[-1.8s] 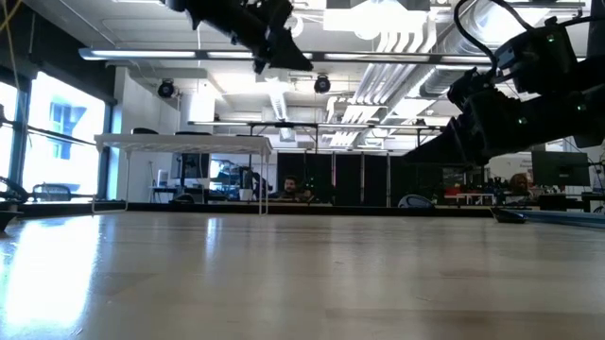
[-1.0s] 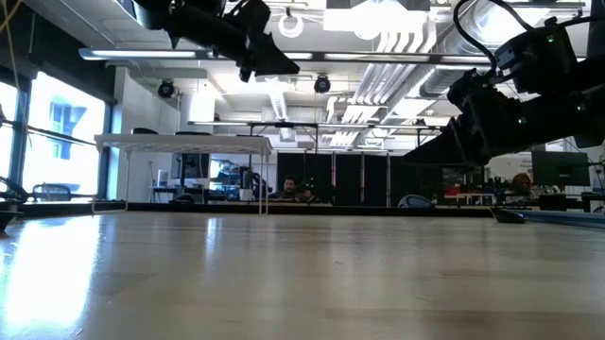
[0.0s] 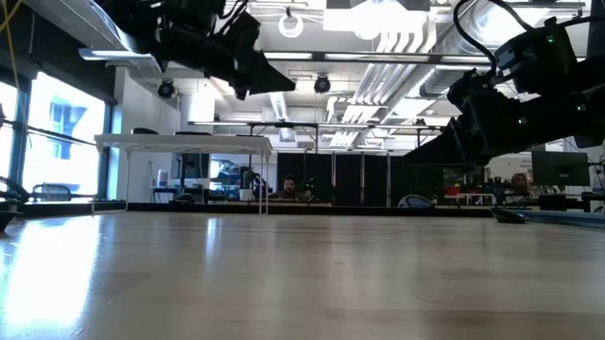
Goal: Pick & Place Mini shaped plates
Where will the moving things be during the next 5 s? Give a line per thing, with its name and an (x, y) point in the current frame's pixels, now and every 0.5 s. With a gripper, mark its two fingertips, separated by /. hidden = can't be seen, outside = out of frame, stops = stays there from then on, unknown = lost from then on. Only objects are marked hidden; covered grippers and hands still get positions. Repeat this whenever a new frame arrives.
black square mini plate: (2, 221) (2, 221) (2, 221) (2, 221) (2, 221) (2, 221) (2, 221) (1, 216) (11, 201) (96, 146) (181, 91)
robot's left gripper: (295, 87)/(295, 87) (271, 112)/(271, 112) (225, 115)/(225, 115) (138, 159)/(130, 155) (48, 210)/(21, 207) (32, 211)/outside (16, 210)/(1, 207) (19, 222)/outside (4, 213)/(2, 213) (95, 162)/(95, 161) (196, 91)/(196, 91)

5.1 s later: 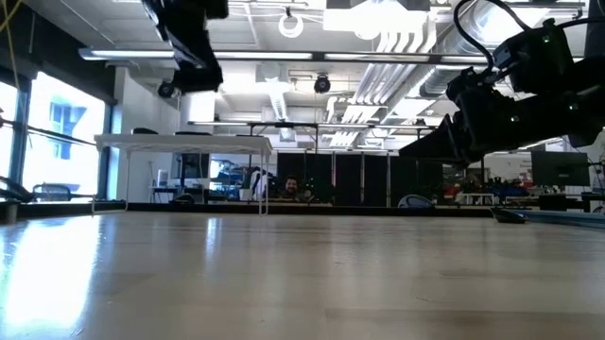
black square mini plate: (198, 80) (230, 69) (246, 99) (245, 119) (248, 132) (250, 137) stops
robot's left gripper: (217, 71)/(217, 71) (233, 63)/(233, 63) (252, 90)/(252, 90) (250, 110)/(250, 110) (252, 116)/(252, 116) (250, 116)/(252, 114) (268, 95)/(268, 95) (293, 70)/(293, 70) (268, 86)/(268, 86) (255, 93)/(255, 93) (253, 100)/(253, 100)
robot's right gripper: (400, 154)/(400, 155) (399, 150)/(399, 150) (399, 149)/(399, 150) (399, 149)/(399, 149) (399, 149)/(399, 149) (399, 149)/(399, 149) (399, 149)/(399, 149) (399, 150)/(399, 151) (382, 163)/(388, 167) (445, 175)/(458, 173) (500, 206)/(512, 204)

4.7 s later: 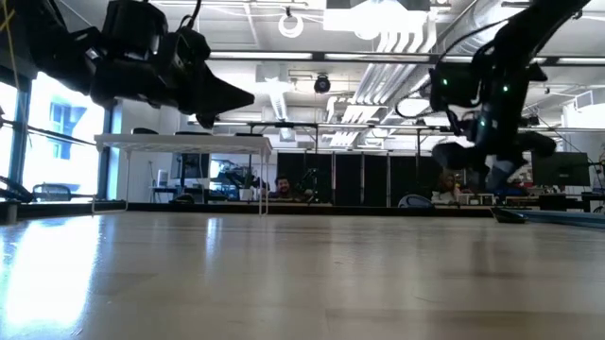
black teardrop mini plate: (508, 216) (510, 217) (513, 217) (507, 216) (430, 177) (341, 198) (294, 209) (280, 214) (275, 217) stops
robot's left gripper: (254, 97)/(254, 97) (251, 102)/(251, 102) (249, 105)/(249, 105) (247, 110)/(247, 110) (248, 121)/(248, 121) (247, 129)/(247, 129) (246, 132)/(246, 132) (246, 133)/(246, 133) (245, 133)/(245, 133) (245, 127)/(245, 127) (242, 157)/(246, 151)
robot's right gripper: (475, 191)/(489, 188) (499, 214)/(509, 213) (502, 219)/(508, 218) (500, 220)/(501, 220) (430, 172)/(430, 172) (336, 185)/(336, 185) (276, 194)/(276, 194) (269, 197)/(275, 200) (280, 164)/(285, 165) (314, 177)/(314, 177) (367, 162)/(367, 162)

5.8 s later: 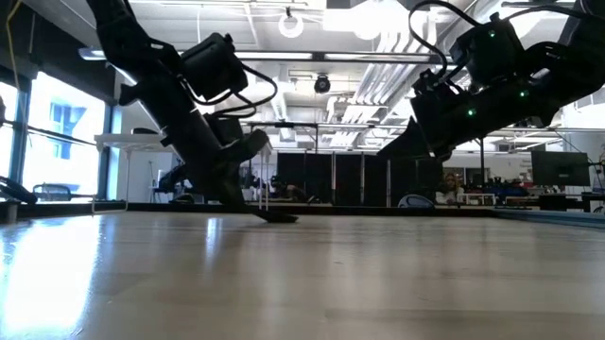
black teardrop mini plate: (275, 217) (272, 216) (269, 214) (271, 214) (275, 216) (266, 216) (266, 216) (266, 216) (264, 215) (264, 195) (236, 139)
robot's left gripper: (244, 209)/(245, 208) (242, 204)/(242, 204) (245, 206)/(253, 202) (252, 217)/(262, 211) (255, 213)/(261, 210) (259, 185)/(259, 185) (247, 177)/(251, 174) (248, 206)/(257, 202) (245, 220)/(253, 217) (249, 213)/(249, 213) (242, 126)/(242, 126)

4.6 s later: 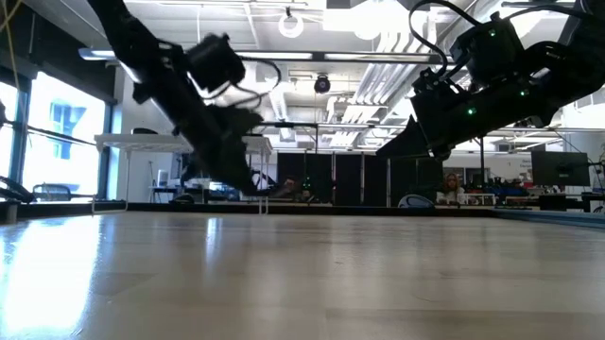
black teardrop mini plate: (265, 190) (229, 127) (187, 93) (152, 107) (145, 122) (144, 127) stops
robot's left gripper: (253, 197)/(253, 197) (236, 109)/(236, 109) (179, 88)/(179, 88) (144, 106)/(145, 106) (135, 115)/(135, 115) stops

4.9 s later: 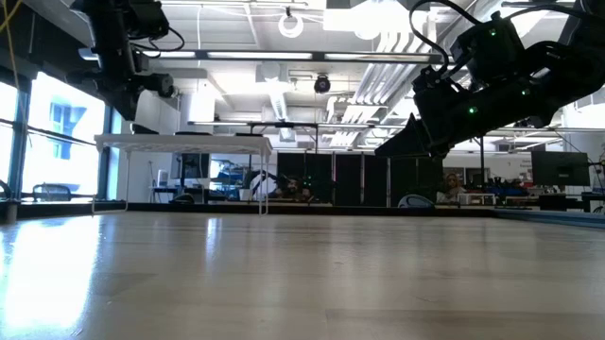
black rounded mini plate: hidden hidden hidden hidden hidden hidden hidden hidden hidden (86, 124) (217, 53)
robot's left gripper: (130, 117)/(134, 118) (131, 118)/(131, 118) (131, 119)/(131, 119) (158, 90)/(158, 90) (173, 90)/(173, 90) (80, 127)/(76, 112) outside outside outside outside (235, 52)/(235, 51)

